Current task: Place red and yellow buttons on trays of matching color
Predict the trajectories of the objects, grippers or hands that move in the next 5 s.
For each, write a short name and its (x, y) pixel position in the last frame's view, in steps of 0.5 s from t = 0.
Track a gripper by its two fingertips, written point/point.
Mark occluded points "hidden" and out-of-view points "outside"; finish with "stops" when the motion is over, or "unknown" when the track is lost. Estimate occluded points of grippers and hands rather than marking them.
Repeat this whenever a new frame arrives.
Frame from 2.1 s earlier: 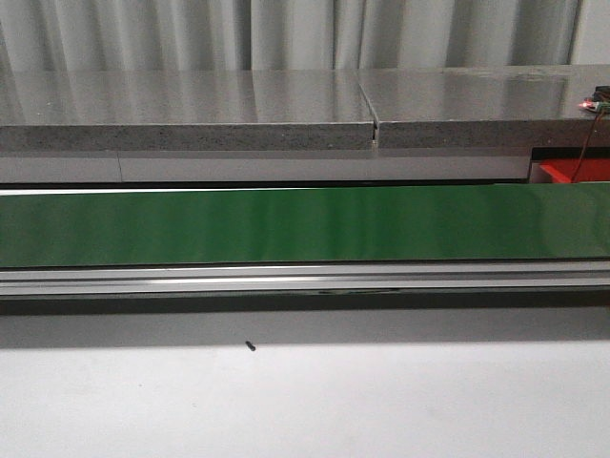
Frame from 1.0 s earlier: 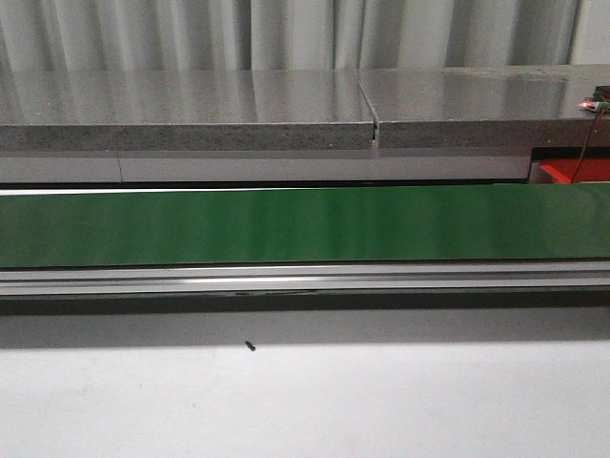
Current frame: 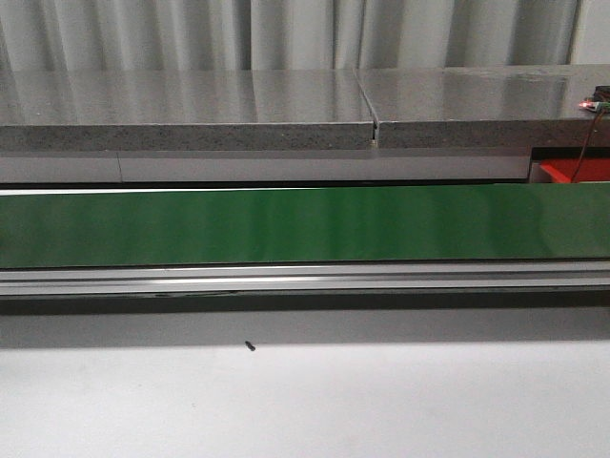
yellow push button: hidden hidden hidden (0, 198) (10, 197) (34, 197) (70, 196) (107, 195) (145, 194) (184, 194) (223, 193)

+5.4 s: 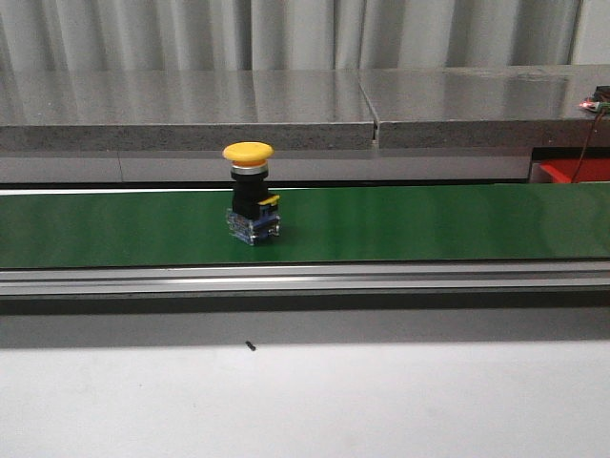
yellow push button: (252, 193) (289, 192) (329, 192) (371, 191) (413, 190) (454, 190) (494, 189) (533, 188) (568, 177) (583, 162) hidden
yellow push button: hidden hidden hidden (7, 203) (39, 202) (79, 202) (119, 201) (159, 200) (199, 199) (238, 198) (275, 198)
robot's right gripper: outside outside outside outside outside outside outside (542, 124)/outside (537, 180)/(575, 178) (608, 124)/outside outside

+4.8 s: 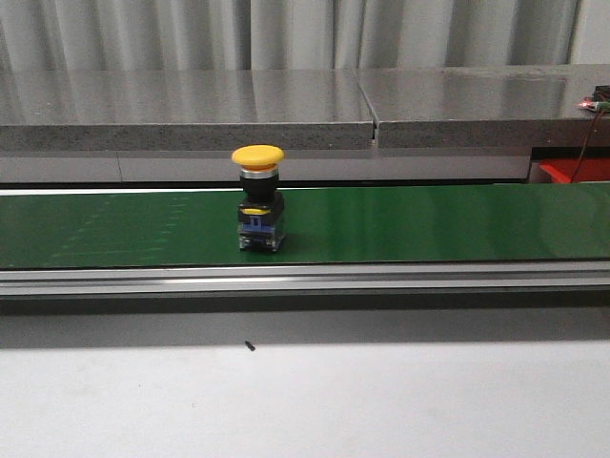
yellow push button: (259, 198) (299, 198) (338, 197) (377, 196) (417, 195) (456, 194) (495, 194) (523, 192) (549, 192) hidden hidden
robot's right gripper: outside outside outside outside outside (604, 136)/outside (533, 139)/outside (496, 174)/(580, 186) (514, 179)/(558, 183) (578, 122)/outside outside

